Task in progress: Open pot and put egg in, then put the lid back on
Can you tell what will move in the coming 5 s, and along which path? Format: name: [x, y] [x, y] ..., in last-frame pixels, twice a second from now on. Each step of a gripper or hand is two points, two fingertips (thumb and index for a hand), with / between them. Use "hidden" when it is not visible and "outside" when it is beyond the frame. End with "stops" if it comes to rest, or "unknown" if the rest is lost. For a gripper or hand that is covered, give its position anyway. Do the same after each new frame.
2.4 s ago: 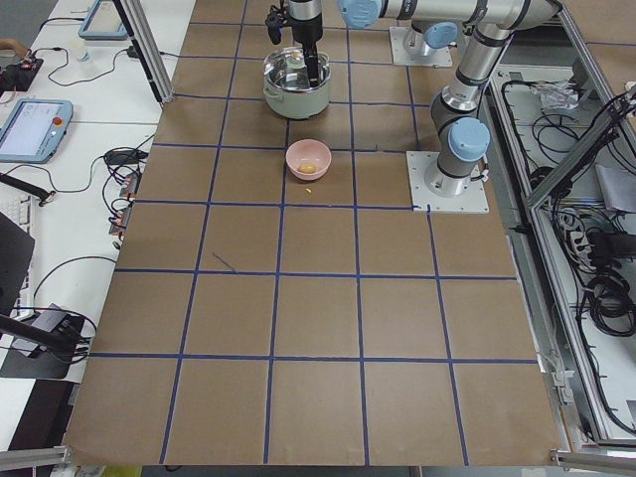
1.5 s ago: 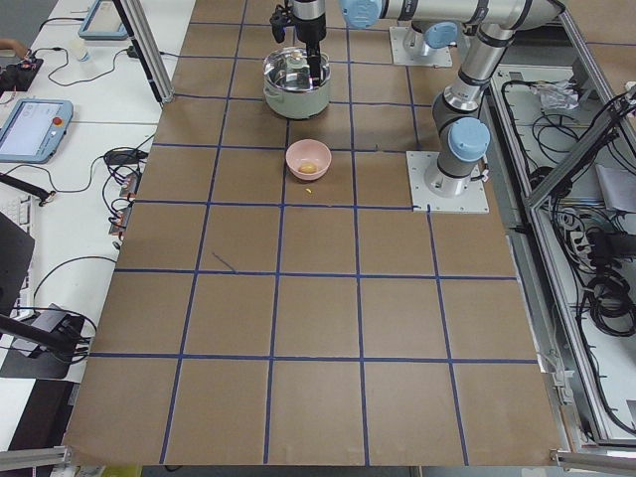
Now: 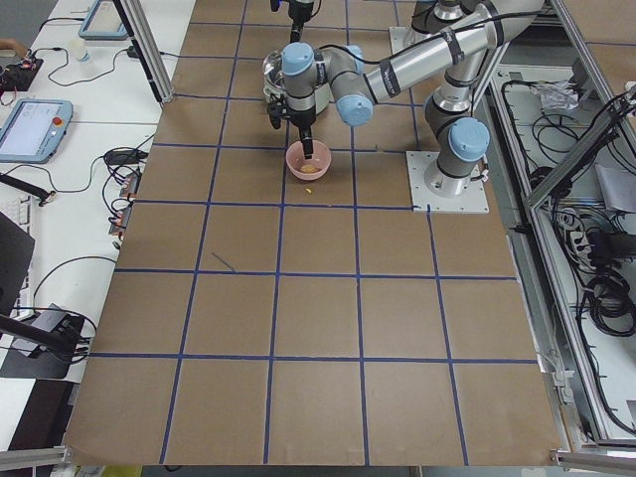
brown egg: [307, 168] [308, 168] [309, 167] [308, 166] [306, 165] [304, 163] [303, 164] [303, 164] [299, 160] [292, 148] [285, 113]
glass pot lid: [296, 69] [296, 69] [296, 69] [296, 58] [294, 35] [293, 11] [296, 7] [298, 3] [300, 1] [299, 0] hidden
human hand: [21, 57]/[30, 56] [21, 57]/[30, 56] [21, 57]/[30, 56] [21, 57]/[30, 56] [21, 57]/[30, 56] [21, 57]/[30, 56] [35, 55]/[45, 53] [50, 54]/[62, 50] [59, 53]/[72, 49] outside outside
robot's left gripper: [309, 158]/[305, 138] [301, 162]/[299, 142] [304, 164]/[302, 144] [306, 165]/[303, 146] [310, 168]/[306, 148] [313, 172]/[309, 153] [313, 173]/[310, 158] [312, 171]/[310, 161] [308, 169]/[306, 160] [301, 159]/[299, 150] [293, 123]/[292, 113]
robot's right gripper: [292, 58]/[296, 44] [292, 67]/[295, 53] [293, 67]/[295, 57] [292, 61]/[294, 53] [292, 36]/[295, 28] [289, 5]/outside outside outside outside outside outside

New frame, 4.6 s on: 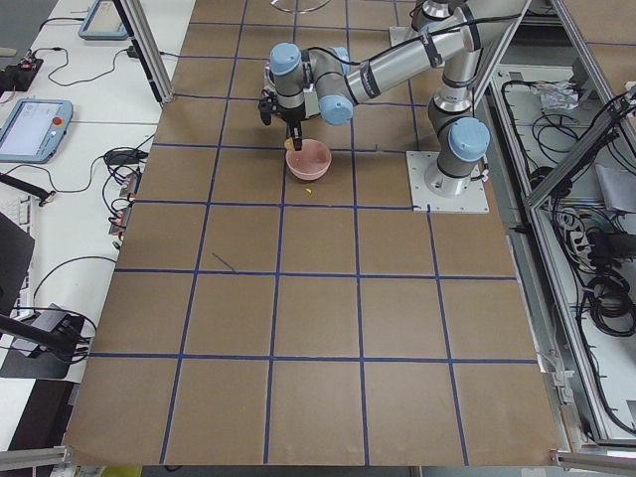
brown egg: [290, 144] [283, 101] [283, 91] [285, 87] [286, 82] hidden hidden hidden hidden hidden hidden
robot's left gripper: [299, 151]/[297, 141] [291, 109]/[291, 100] [290, 78]/[291, 69] [292, 81]/[294, 73] [293, 89]/[294, 81] [289, 86]/[293, 73] [291, 88]/[292, 71] [306, 83]/[306, 65] [306, 80]/[305, 60] stops

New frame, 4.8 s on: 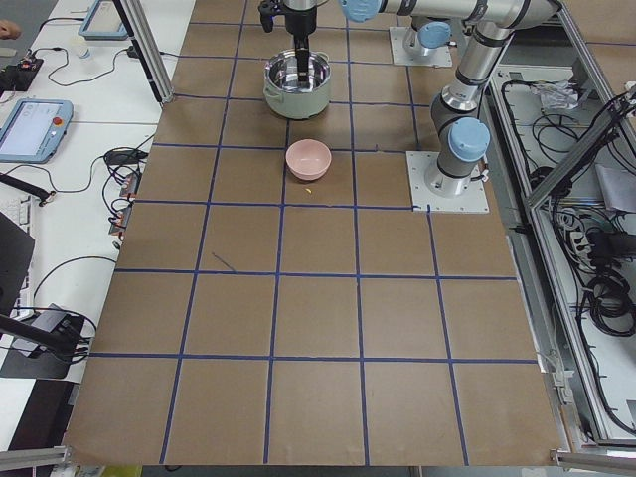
glass pot lid: hidden hidden hidden [304, 23] [303, 53] [301, 60] [299, 66] stops
human hand: [12, 38]/[20, 34] [15, 45]/[23, 42] [18, 53]/[26, 51] stops
robot's right gripper: outside outside outside [301, 16]/[304, 9] [300, 49]/[302, 42] [302, 61]/[303, 54] [299, 65]/[299, 57] stops

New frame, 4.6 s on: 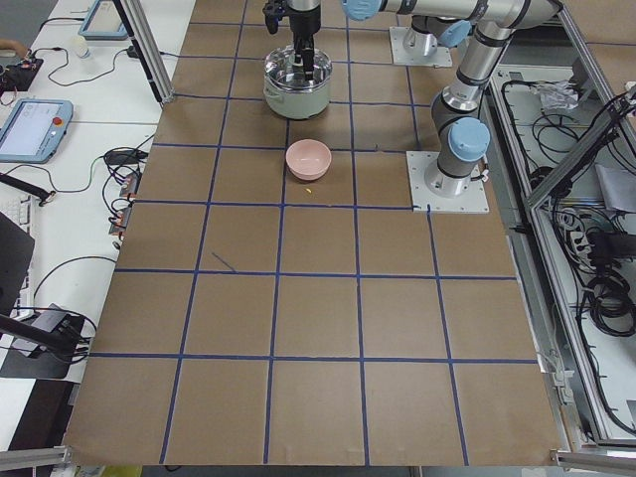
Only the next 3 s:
robot's right gripper: [297, 63]/[296, 55] [296, 63]/[295, 54] [294, 59]/[293, 50] [286, 46]/[286, 36] [279, 5]/outside outside outside

